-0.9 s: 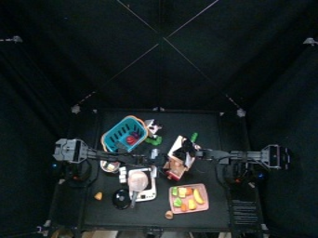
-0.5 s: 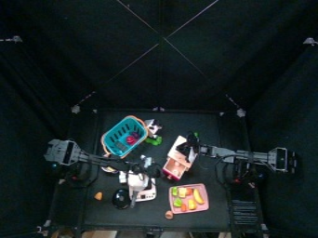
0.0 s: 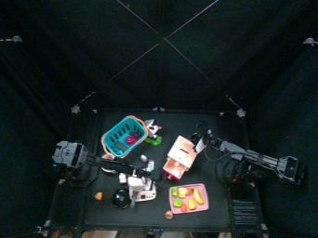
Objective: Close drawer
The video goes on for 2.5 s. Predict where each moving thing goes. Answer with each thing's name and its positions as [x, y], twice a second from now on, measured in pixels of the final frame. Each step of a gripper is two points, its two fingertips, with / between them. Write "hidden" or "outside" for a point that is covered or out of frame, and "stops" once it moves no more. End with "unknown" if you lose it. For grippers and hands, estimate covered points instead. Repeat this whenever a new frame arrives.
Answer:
red-fronted wooden drawer: [175, 168] [175, 168] [176, 167] [178, 163] [181, 159] [184, 157]
robot's left gripper: [165, 179]/[165, 181] [167, 179]/[167, 182] [171, 173]/[170, 176] [173, 168]/[173, 171] [178, 163]/[178, 165] [182, 161]/[182, 163]

